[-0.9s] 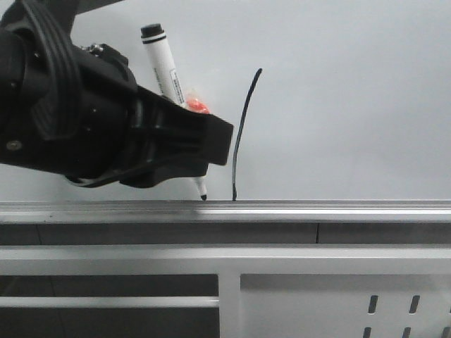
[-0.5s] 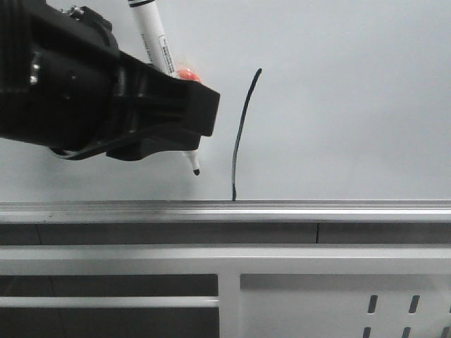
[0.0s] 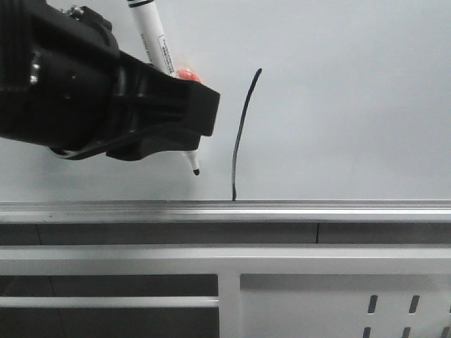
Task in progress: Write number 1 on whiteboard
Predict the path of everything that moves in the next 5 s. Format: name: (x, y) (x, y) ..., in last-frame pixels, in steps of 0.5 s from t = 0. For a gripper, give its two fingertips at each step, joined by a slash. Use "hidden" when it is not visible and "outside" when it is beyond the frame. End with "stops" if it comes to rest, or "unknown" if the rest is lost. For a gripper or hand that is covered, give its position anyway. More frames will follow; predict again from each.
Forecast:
black gripper: (216, 114)/(199, 128) (216, 114)/(199, 128) (220, 129)/(207, 122) (224, 144)/(215, 116) (211, 55)/(197, 34) (165, 25)/(144, 11) outside outside outside outside outside

